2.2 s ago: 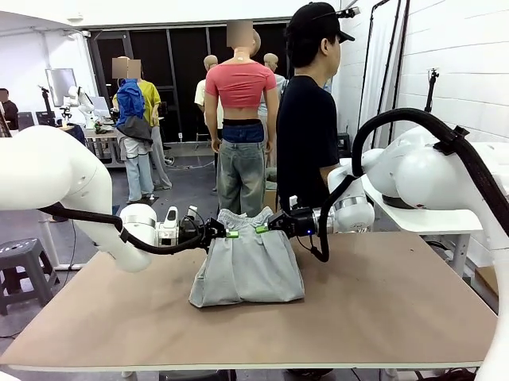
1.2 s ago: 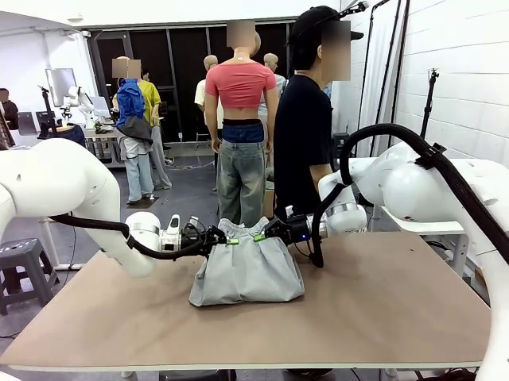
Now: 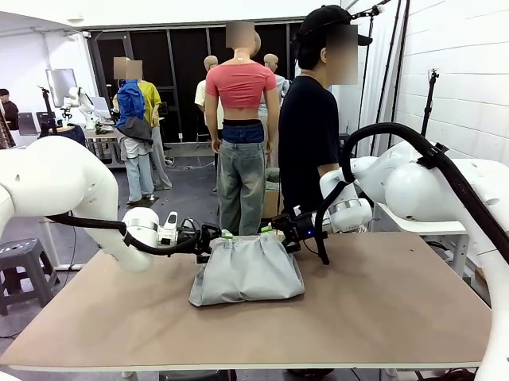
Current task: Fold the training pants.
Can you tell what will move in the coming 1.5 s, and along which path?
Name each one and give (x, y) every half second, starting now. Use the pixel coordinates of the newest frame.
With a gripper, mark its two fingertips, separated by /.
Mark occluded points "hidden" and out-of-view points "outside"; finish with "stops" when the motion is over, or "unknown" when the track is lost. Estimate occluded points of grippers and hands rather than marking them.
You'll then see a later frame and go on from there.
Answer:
robot's left gripper: (232, 237)/(229, 252) (212, 226)/(205, 250) (204, 218)/(197, 241) (205, 220)/(198, 244)
robot's right gripper: (269, 249)/(262, 231) (285, 239)/(274, 219) (294, 224)/(281, 205) (294, 227)/(282, 208)

